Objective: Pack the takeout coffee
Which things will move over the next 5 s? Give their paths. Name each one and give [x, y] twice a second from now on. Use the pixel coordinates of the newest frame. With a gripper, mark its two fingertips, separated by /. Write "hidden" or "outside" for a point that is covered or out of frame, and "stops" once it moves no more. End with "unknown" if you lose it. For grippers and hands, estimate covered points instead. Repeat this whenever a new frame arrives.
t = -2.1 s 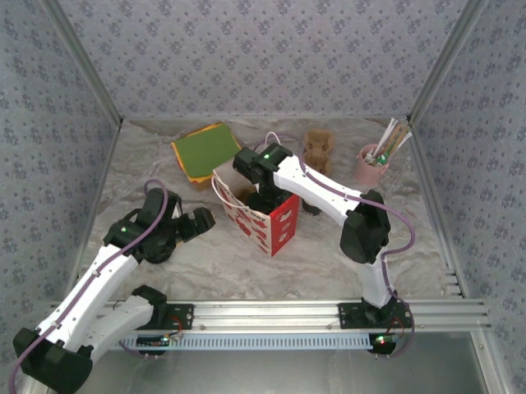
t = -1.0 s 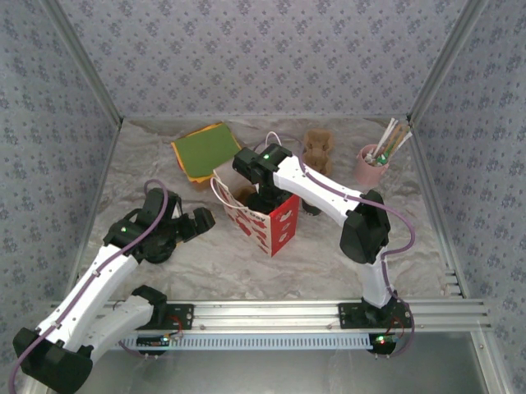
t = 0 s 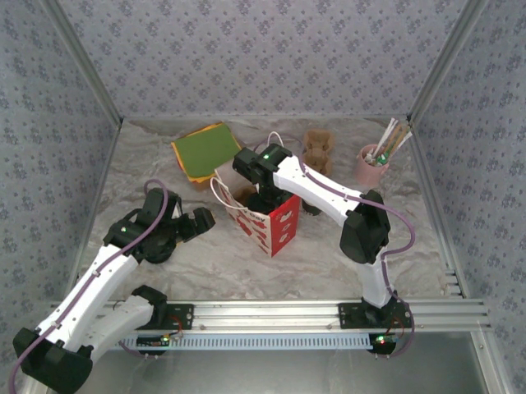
robot's left gripper: [185, 236]/[210, 222] [185, 236]/[210, 222] [185, 236]/[210, 222] [185, 236]/[210, 222] [185, 236]/[210, 222] [184, 236]/[210, 221] [184, 236]/[210, 221] [185, 236]/[210, 221] [182, 223]/[208, 210] [180, 220]/[207, 207] [180, 218]/[207, 205]
robot's right gripper: [260, 220]/[286, 210] [259, 218]/[285, 209] [258, 216]/[284, 207] [257, 212]/[283, 203] [255, 210]/[282, 200] [256, 210]/[283, 200] [256, 206]/[281, 198] [256, 200]/[278, 193] [257, 193]/[283, 185] [259, 187]/[285, 180] [266, 188]/[295, 179]

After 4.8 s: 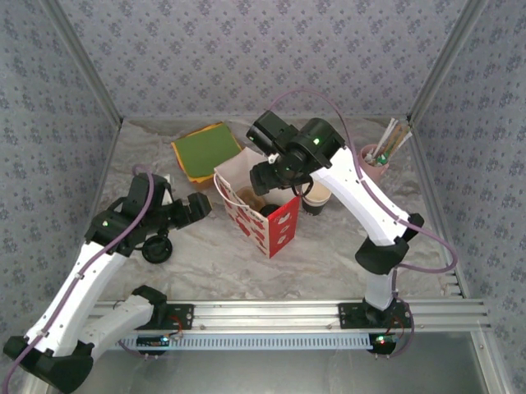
white wrapped straw: [381, 143] [381, 143] [381, 143] hidden [381, 143] [381, 143] [382, 141] [383, 138] [362, 139] [327, 142] [292, 145]
robot's left gripper: [180, 219]/[207, 206] [178, 216]/[206, 203] [172, 186]/[203, 175] [189, 149]/[221, 141] [204, 141]/[237, 137] [206, 135]/[238, 133] [206, 135]/[239, 133] [206, 135]/[238, 132] [203, 141]/[235, 138] [194, 145]/[227, 141] [183, 151]/[216, 145]
robot's right gripper: [262, 186]/[289, 178] [279, 186]/[314, 181] [324, 168]/[358, 177] [367, 158]/[388, 166] [374, 147]/[383, 150] [371, 149]/[378, 151] [373, 152]/[373, 152] [379, 147]/[379, 147] [391, 132]/[391, 132] [367, 107]/[367, 107] [305, 133]/[305, 133]

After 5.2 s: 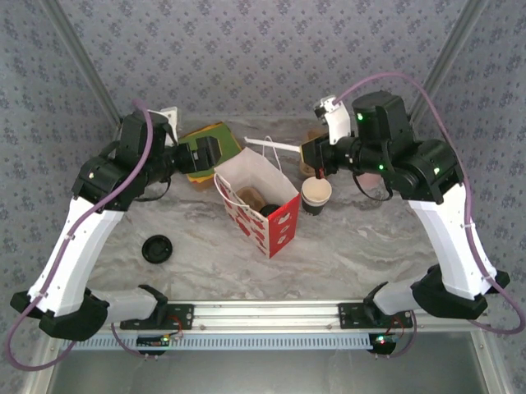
robot's left gripper: [181, 153]/[214, 147] [179, 157]/[212, 151] [174, 162]/[207, 156] [172, 167]/[206, 160] [167, 167]/[199, 155] [165, 155]/[193, 144] [187, 150]/[208, 144] [203, 151]/[221, 148] [210, 157]/[217, 156] [210, 150]/[210, 150] [204, 139]/[204, 139]
robot's right gripper: [301, 149]/[301, 149] [278, 175]/[278, 175] [260, 183]/[260, 183] [245, 188]/[257, 179] [264, 163]/[296, 146] [316, 158]/[350, 155] [321, 165]/[355, 165] [313, 167]/[345, 168] stops

